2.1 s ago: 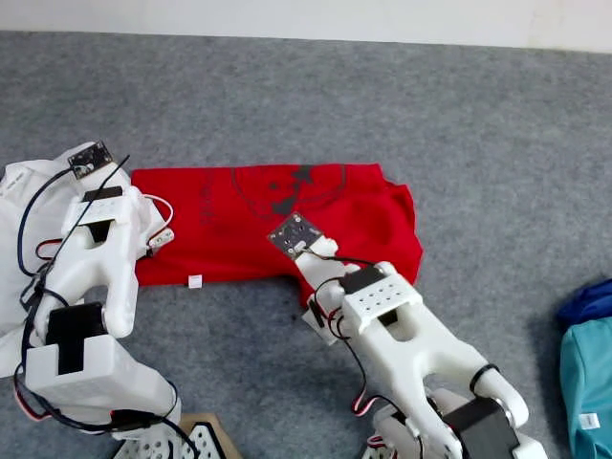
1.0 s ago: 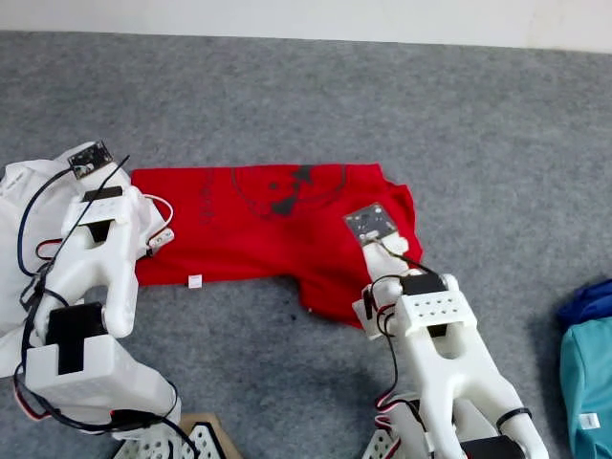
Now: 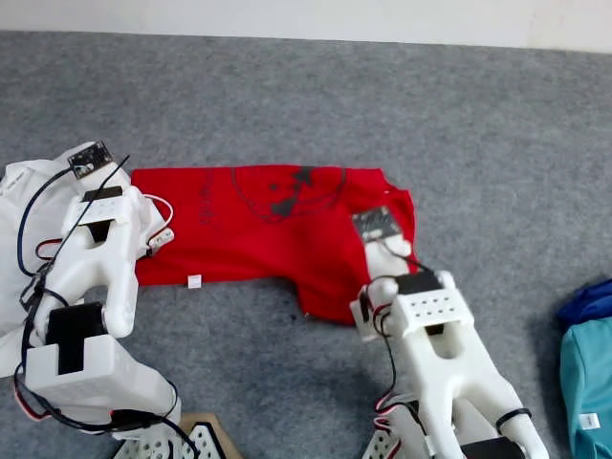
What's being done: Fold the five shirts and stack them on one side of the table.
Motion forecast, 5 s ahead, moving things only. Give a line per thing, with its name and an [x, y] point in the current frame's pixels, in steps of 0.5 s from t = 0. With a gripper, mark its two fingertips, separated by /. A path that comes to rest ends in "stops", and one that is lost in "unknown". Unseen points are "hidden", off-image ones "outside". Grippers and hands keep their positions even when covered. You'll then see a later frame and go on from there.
red shirt: [281, 234] [279, 229] [274, 222] [270, 215] stops
right gripper: [377, 293]/[382, 291] [379, 245]/[384, 243] [376, 202]/[382, 200] [379, 182]/[384, 181] [378, 182]/[394, 179] [377, 198]/[394, 194] [353, 245]/[371, 238] [343, 221]/[356, 216] [332, 190]/[340, 186] [328, 179]/[338, 175] [354, 214]/[364, 210]

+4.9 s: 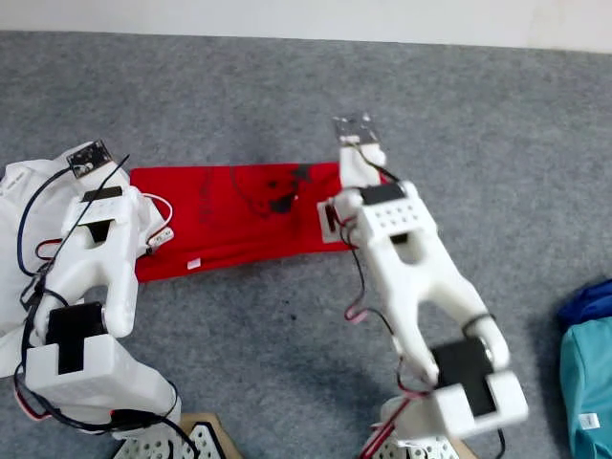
red shirt: [270, 215] [270, 215] [270, 215] [270, 215] [270, 216] [270, 217] [276, 216] [289, 211] [313, 193] [333, 192] [343, 196]
left gripper: [137, 228]/[142, 223] [129, 214]/[136, 209] [107, 243]/[114, 237] [106, 251]/[116, 245] [125, 247]/[136, 238] [137, 244]/[146, 238] [151, 234]/[157, 230] [181, 208]/[187, 204] [292, 169]/[297, 168] [365, 168]/[371, 169] [392, 183]/[398, 186]
right gripper: [350, 208]/[360, 204] [372, 239]/[381, 236] [371, 240]/[379, 237] [371, 240]/[379, 237] [371, 240]/[379, 237] [371, 240]/[379, 237] [374, 239]/[381, 236] [382, 235]/[390, 233] [417, 234]/[424, 234] [427, 233]/[434, 235] [427, 234]/[435, 236]

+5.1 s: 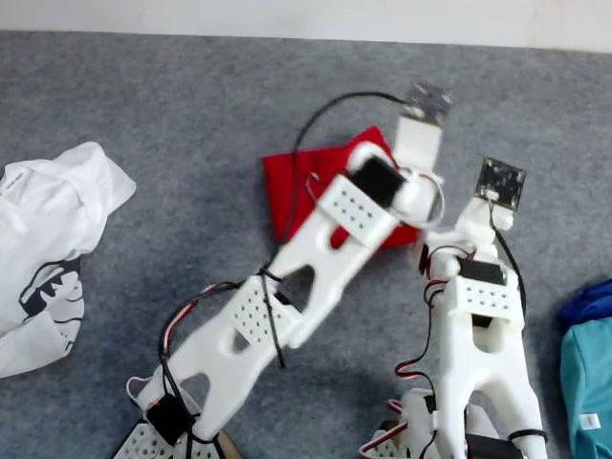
red shirt: [344, 197] [348, 199] [346, 202] [343, 203] [343, 203] [343, 203] [341, 203] [342, 204] [342, 204] [344, 201] [360, 195]
left gripper: [396, 186]/[402, 189] [401, 192]/[414, 199] [379, 176]/[427, 191] [304, 129]/[411, 131] [276, 161]/[361, 173] [264, 187]/[336, 189] stops
right gripper: [427, 234]/[435, 236] [430, 238]/[439, 240] [444, 239]/[453, 242] [427, 222]/[437, 225] [419, 191]/[433, 193] [409, 177]/[426, 178] [391, 182]/[412, 183] [392, 184]/[416, 187] [384, 192]/[410, 193] [384, 187]/[396, 187] [405, 178]/[412, 179]

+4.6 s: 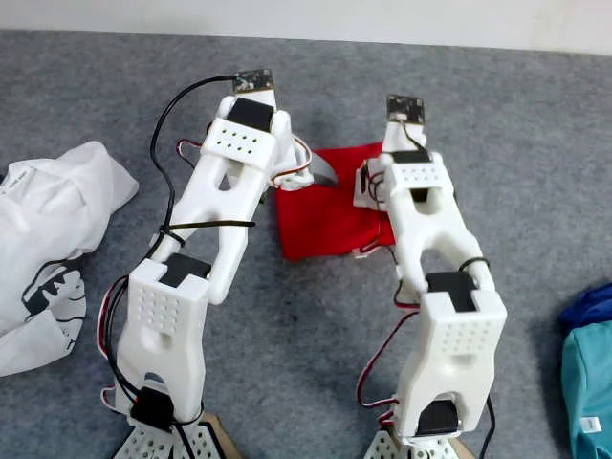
red shirt: [344, 200] [364, 194] [493, 182] [581, 262] [606, 337] [607, 358] [605, 367] [604, 377] [600, 389] [599, 395] [600, 396]
left gripper: [266, 186]/[338, 186] [265, 190]/[338, 187] [266, 191]/[341, 184] [266, 194]/[341, 186] [266, 194]/[340, 186] [266, 197]/[340, 189] [266, 202]/[339, 192] [266, 206]/[339, 195] [266, 207]/[338, 196] [266, 207]/[338, 196] [205, 189]/[279, 168]
right gripper: [384, 186]/[393, 186] [410, 177]/[416, 178] [518, 170]/[523, 172] outside outside outside outside outside outside outside outside

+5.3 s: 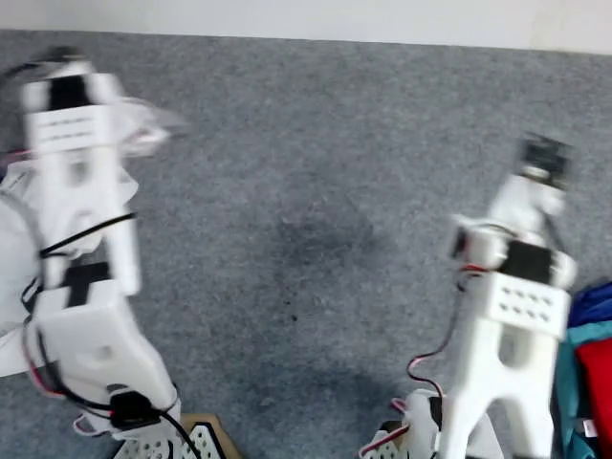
white printed shirt: [48, 251] [48, 251] [48, 251] [48, 251] [48, 251] [53, 245] [92, 260] [171, 255] stops
left gripper: [113, 163]/[190, 127] [32, 205]/[84, 159] [0, 226]/[24, 188] [0, 226]/[10, 204] [6, 216]/[11, 209] [53, 186]/[58, 181] [202, 151]/[208, 149] [338, 200]/[350, 204] [253, 159]/[366, 183] [149, 228]/[247, 214] [85, 280]/[166, 243]
right gripper: [484, 236]/[493, 239] [423, 248]/[431, 248] [399, 253]/[406, 252] stops

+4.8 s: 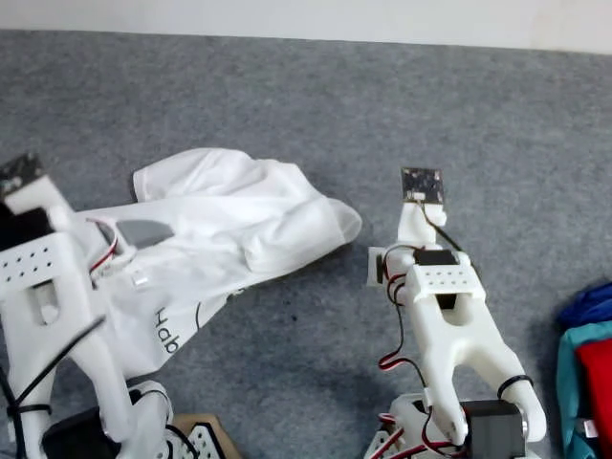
left gripper: [86, 270]/[175, 233] [84, 295]/[152, 257] [77, 296]/[110, 274] [80, 295]/[100, 279] [84, 290]/[93, 283] [93, 281]/[99, 276] stops
right gripper: [403, 254]/[410, 253] [403, 254]/[410, 253] [403, 254]/[410, 253] [403, 254]/[410, 253] [403, 254]/[410, 253] [403, 254]/[410, 253] [383, 239]/[396, 237] [359, 221]/[378, 216] [335, 202]/[360, 195] [331, 209]/[360, 201] [331, 219]/[360, 209]

